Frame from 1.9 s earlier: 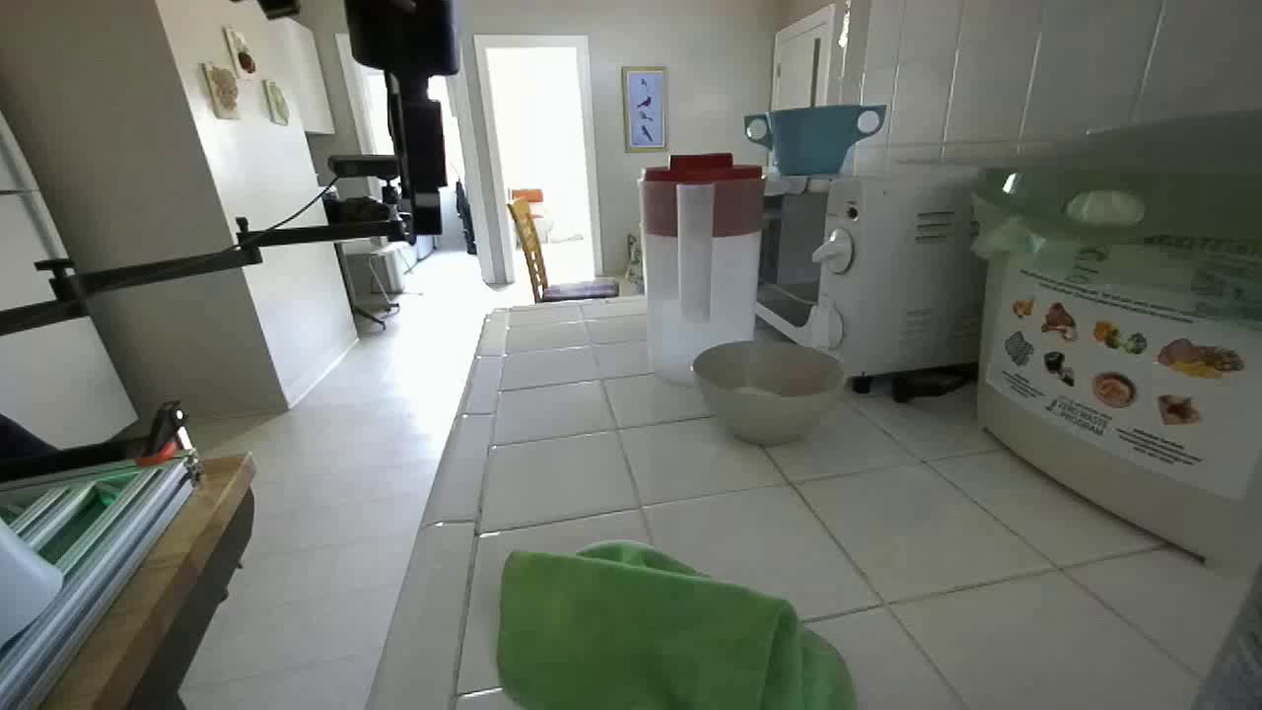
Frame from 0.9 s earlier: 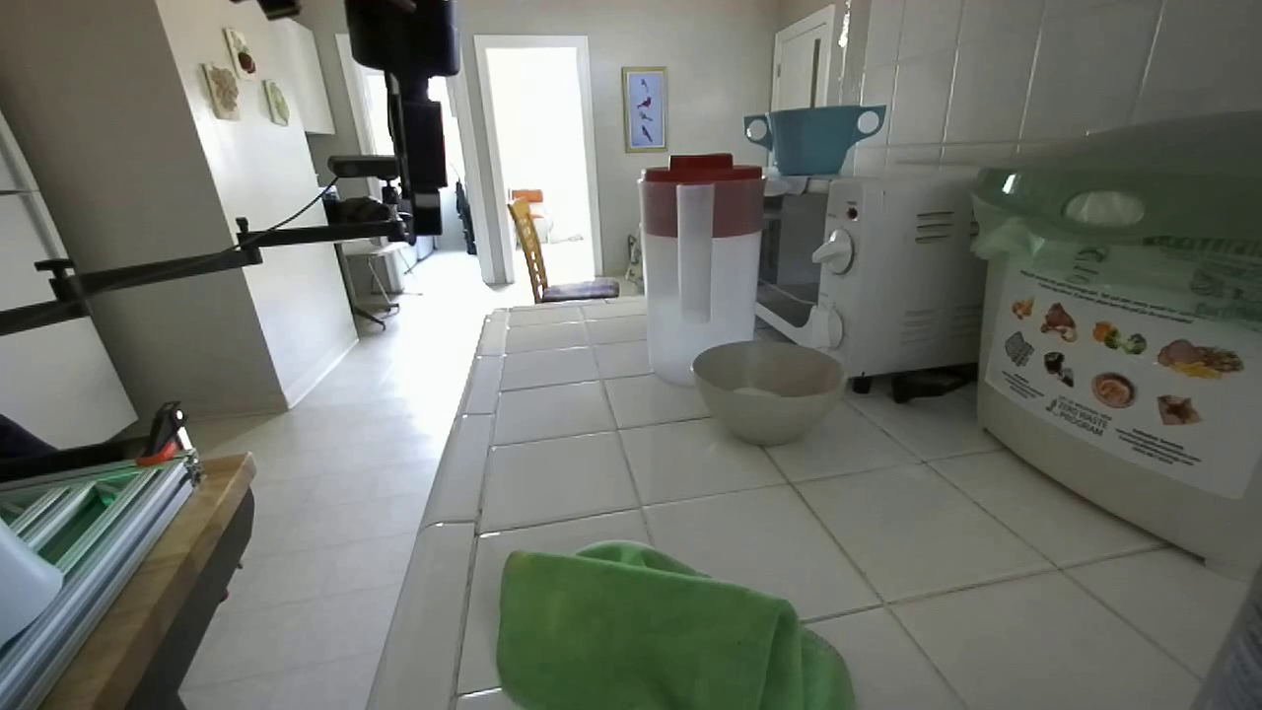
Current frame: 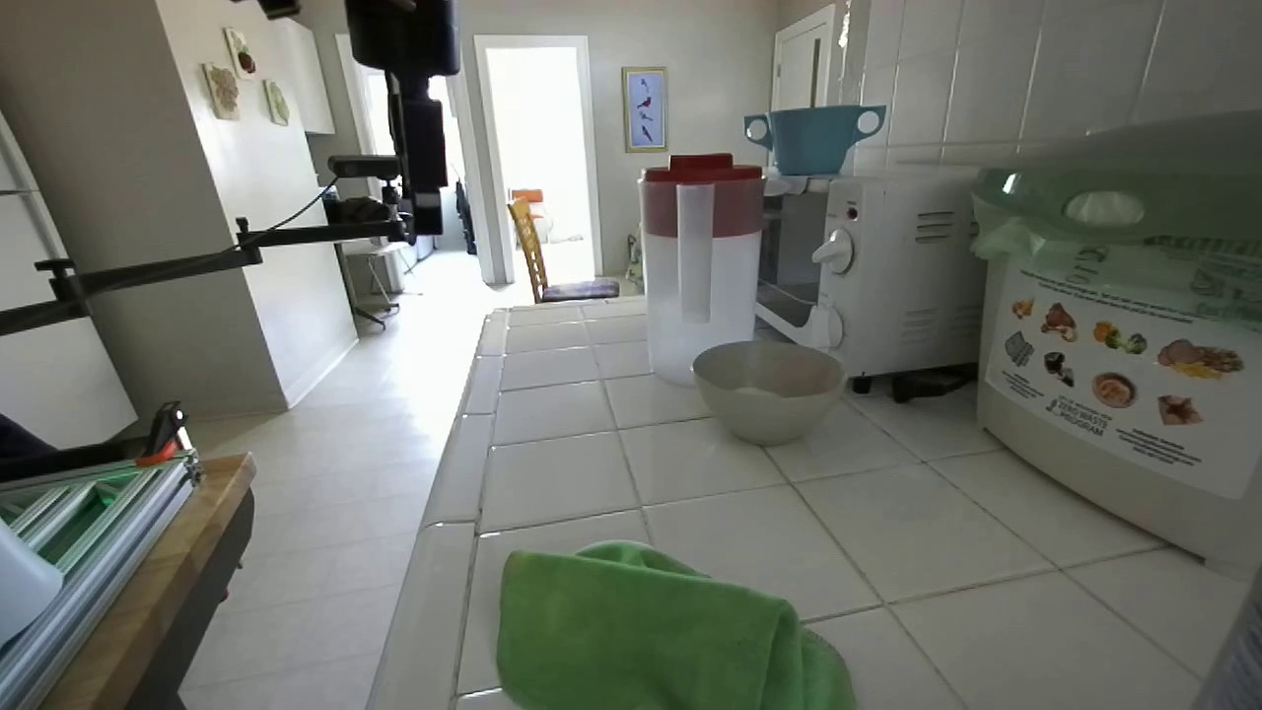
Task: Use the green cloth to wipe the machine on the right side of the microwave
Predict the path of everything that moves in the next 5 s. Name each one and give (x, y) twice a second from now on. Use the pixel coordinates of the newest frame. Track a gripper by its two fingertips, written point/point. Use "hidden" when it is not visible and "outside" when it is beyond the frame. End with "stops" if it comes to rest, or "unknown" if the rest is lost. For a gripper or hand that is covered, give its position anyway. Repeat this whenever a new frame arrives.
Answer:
green cloth: (666, 639) (666, 639) (666, 639) (666, 639) (666, 639) (666, 639) (691, 632) (707, 624) (722, 615) (751, 443) (781, 272)
gripper: (429, 233)/(415, 201) (483, 225)/(481, 193) (493, 304)/(522, 261) (488, 417)/(558, 347) (541, 587)/(628, 463) outside/(630, 573) (633, 619)/(671, 551) (660, 586)/(664, 580) (670, 554)/(674, 548) (672, 335)/(675, 331) (719, 134)/(719, 133)

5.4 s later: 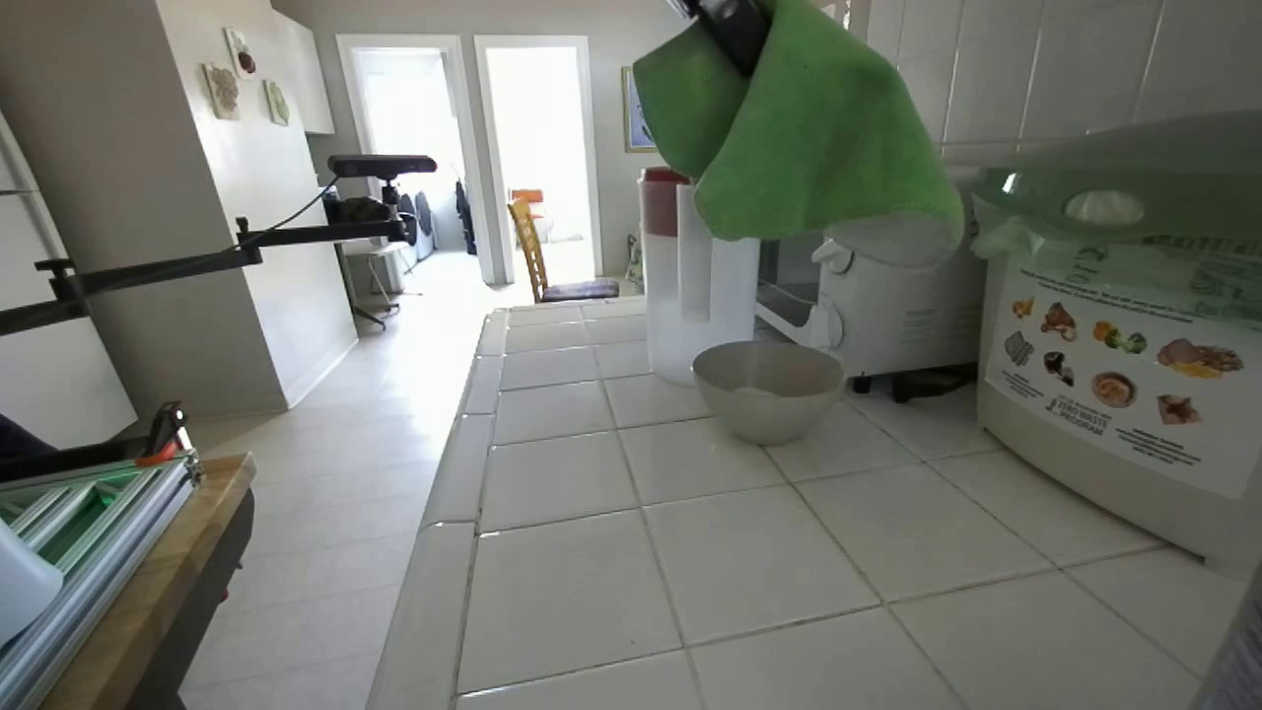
green cloth: (805, 134) (798, 124) (801, 105) (1082, 21) (1104, 47) (1141, 92) (1178, 136) (1211, 179) (1192, 206) (1134, 146) (1143, 148)
gripper: (766, 58)/(764, 60) (768, 42)/(766, 44) (788, 14)/(786, 17) outside outside (1170, 3)/(1162, 4) (1113, 134)/(1108, 133) outside outside (1083, 131)/(1079, 130) (986, 150)/(983, 149)

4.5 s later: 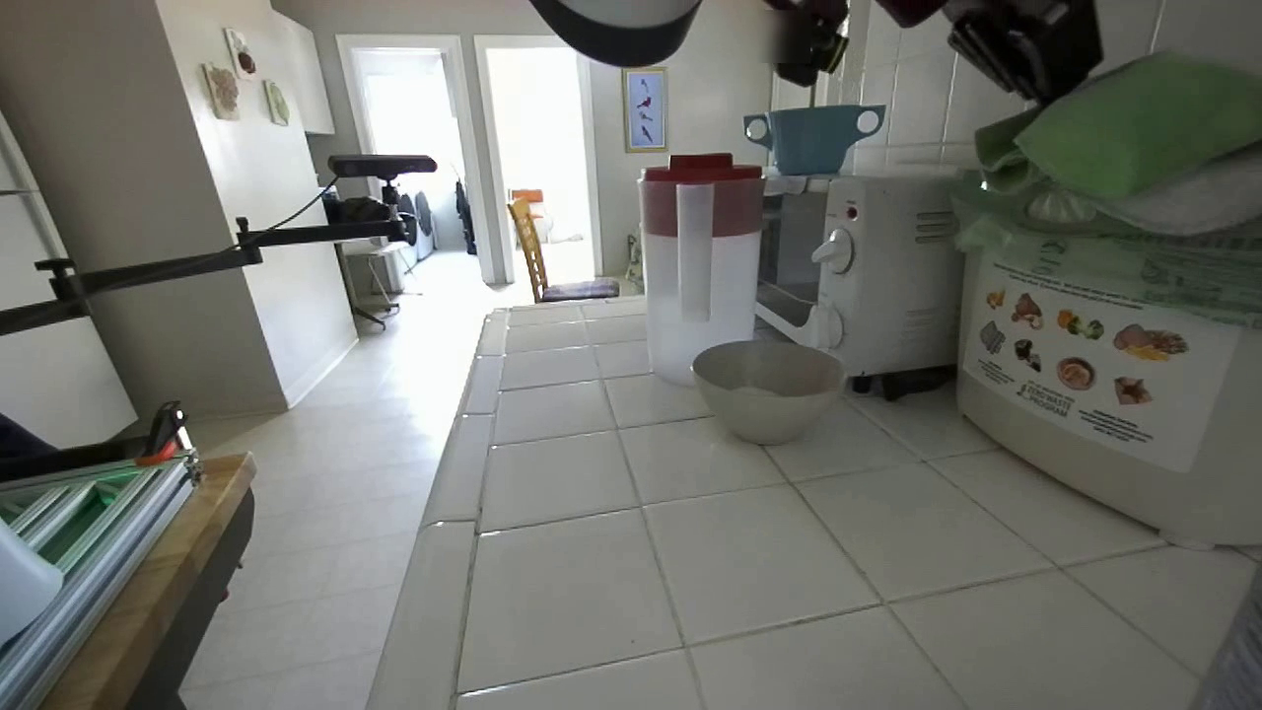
green cloth: (1134, 146) (1142, 148) (1150, 150) (1190, 176) (1184, 173) (1165, 162) (1146, 151) (1150, 153) (1158, 157) (1084, 166) (1141, 156)
compost bin with green lid: (1118, 329) (1132, 337) (1146, 344) stops
gripper: (1094, 130)/(1089, 129) (984, 151)/(981, 150) (1119, 129)/(1114, 128) (1248, 119)/(1241, 117) (1242, 120)/(1236, 119) (1050, 141)/(1046, 139) (1101, 125)/(1097, 124) outside (1202, 116)/(1196, 114) (1012, 153)/(1009, 152) (1149, 109)/(1143, 108)

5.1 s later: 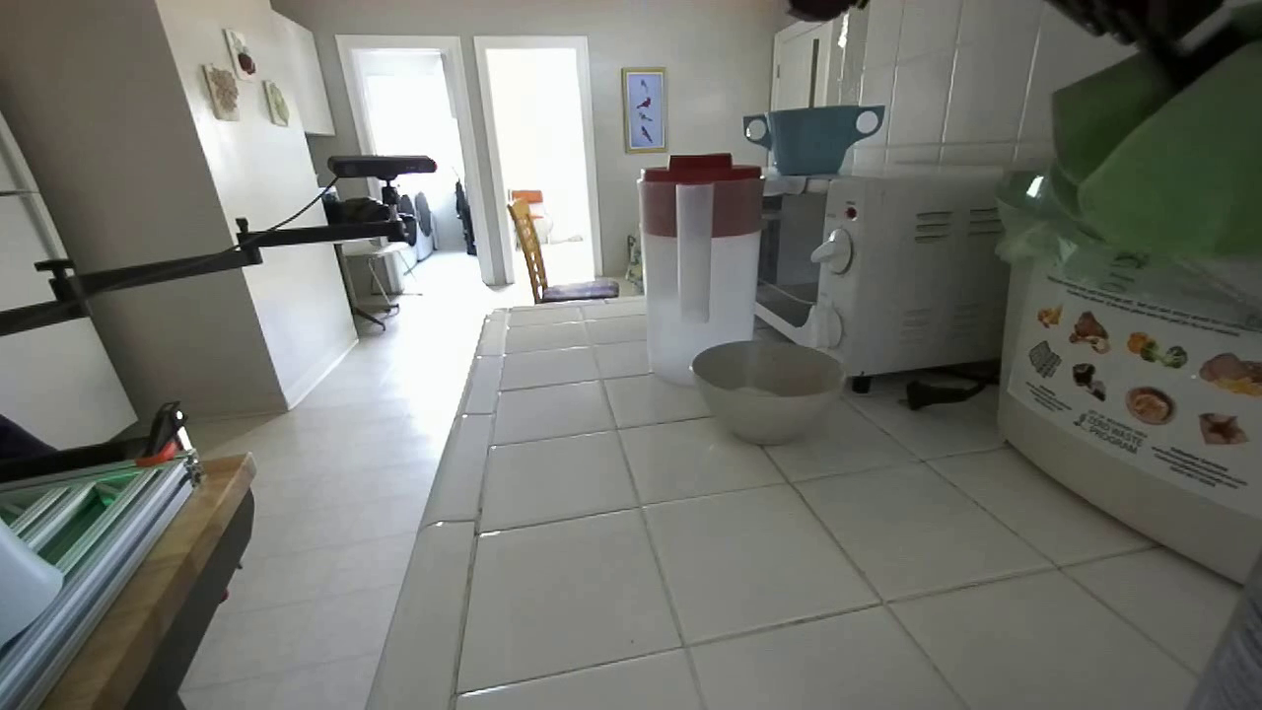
green cloth: (1175, 150) (1164, 209) (991, 268) (878, 359) (948, 479) (1008, 565) (1021, 602) (1014, 615) stops
gripper: (1226, 80)/(1219, 80) (1225, 135)/(1218, 134) (1009, 173)/(1007, 172) (858, 274)/(859, 272) (907, 385)/(907, 382) (1001, 498)/(1000, 493) (996, 577)/(995, 571) (1027, 592)/(1022, 532) (981, 316)/(975, 263) (597, 142)/(654, 143) (405, 115)/(474, 129)

